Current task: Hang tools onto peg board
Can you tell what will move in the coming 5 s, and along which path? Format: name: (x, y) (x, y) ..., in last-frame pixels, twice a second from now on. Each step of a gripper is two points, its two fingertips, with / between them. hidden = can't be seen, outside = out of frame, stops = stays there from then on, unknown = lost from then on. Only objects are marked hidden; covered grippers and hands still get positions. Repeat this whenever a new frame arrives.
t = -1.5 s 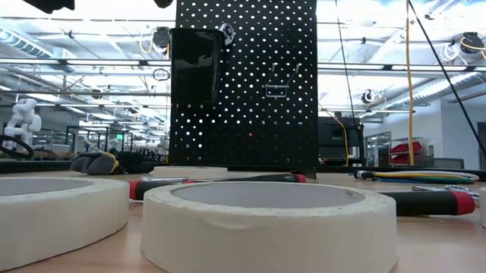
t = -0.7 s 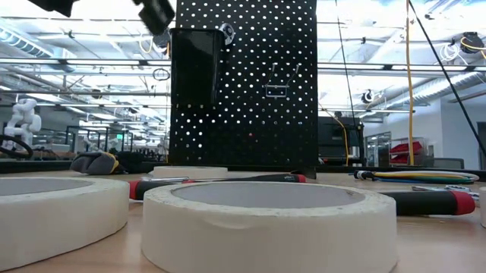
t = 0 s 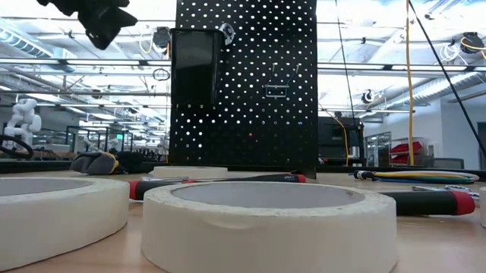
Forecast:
robot's left gripper: (136, 15)/outside (128, 24)/(119, 10) (119, 22)/(107, 6) (118, 22)/(106, 5) (127, 17)/(118, 1) (140, 24)/(132, 8) (165, 24)/(158, 3) (183, 34)/(173, 10) (190, 84)/(184, 67) (188, 114)/(186, 104) (173, 141)/(174, 134)
robot's right gripper: outside outside outside (211, 1)/(222, 9) outside outside outside outside/(306, 22) (331, 81)/(332, 100) (324, 79)/(325, 96) (315, 88)/(318, 101)

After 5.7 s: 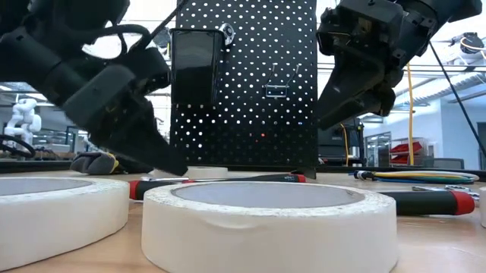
silver ratchet wrench: (199, 180) (199, 180) (199, 180) (199, 180) (198, 178) (195, 174) (192, 163) (181, 96) hidden hidden hidden
robot's left gripper: (183, 166)/(184, 164) (184, 175)/(185, 175) (181, 179)/(183, 178) (170, 189)/(171, 189) (164, 193)/(165, 194) (163, 189)/(163, 189) (165, 165)/(165, 165) (149, 107)/(148, 105) outside outside outside
robot's right gripper: (315, 117)/(320, 127) (316, 118)/(321, 128) (316, 118)/(320, 127) (315, 117)/(320, 127) (308, 115)/(315, 124) (308, 114)/(316, 124) (307, 113)/(315, 124) outside/(258, 12) outside outside outside

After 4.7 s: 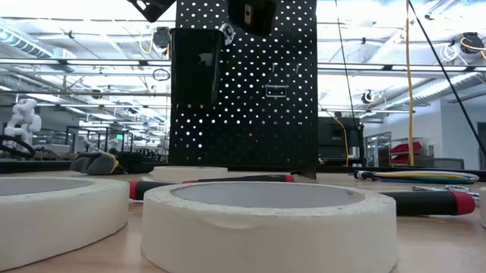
robot's right gripper: outside outside (232, 3)/(232, 7) outside outside outside outside outside outside outside outside

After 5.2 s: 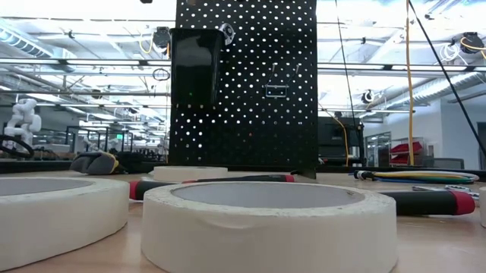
robot's left gripper: outside outside outside outside outside outside outside outside (167, 38)/(158, 19) (173, 78)/(160, 59) (190, 84)/(177, 64)
robot's right gripper: outside outside outside outside (187, 5)/(189, 6) (183, 10)/(196, 14) outside outside (282, 12)/(284, 31) (335, 6)/(329, 38) (402, 35)/(380, 70)

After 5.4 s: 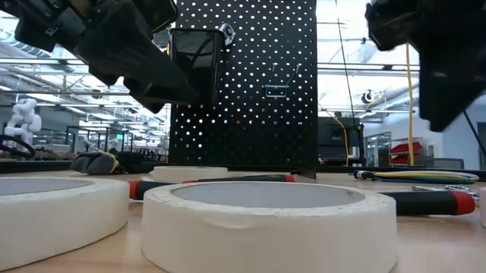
robot's left gripper: (195, 89)/(184, 72) (205, 94)/(197, 80) (213, 99)/(210, 88) (208, 108)/(207, 99) (207, 114)/(207, 106) (206, 124)/(206, 117) (206, 124)/(205, 117) (205, 124)/(203, 117) (209, 132)/(207, 127) (201, 171)/(198, 172) (204, 174)/(201, 177)
robot's right gripper: (426, 121)/(436, 131) (446, 129)/(461, 136) (446, 164)/(466, 172) (426, 177)/(449, 184) (435, 181)/(463, 189) (435, 200)/(464, 206) (442, 205)/(460, 208) (430, 192)/(451, 195) (380, 148)/(396, 157) (294, 109)/(306, 123) (287, 113)/(298, 124)

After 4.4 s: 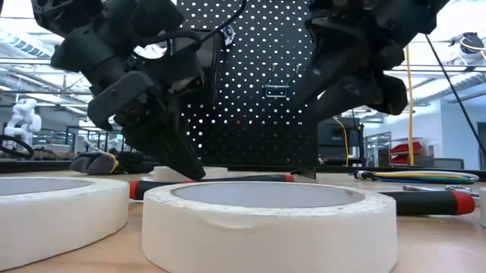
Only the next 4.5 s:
robot's left gripper: (201, 171)/(198, 171) (204, 174)/(201, 177) (205, 173)/(202, 176) (207, 171)/(204, 174) (206, 172)/(203, 175) (205, 172)/(203, 175) (205, 173)/(202, 175) (205, 173)/(202, 175) (203, 174)/(200, 176) (210, 148)/(208, 145)
robot's right gripper: (295, 106)/(307, 121) (288, 112)/(299, 125) (277, 103)/(281, 110) (268, 137)/(268, 137) (259, 155)/(260, 154) (252, 188)/(254, 186) (247, 163)/(249, 161) (257, 177)/(258, 173) (261, 200)/(262, 196) (270, 208)/(270, 207)

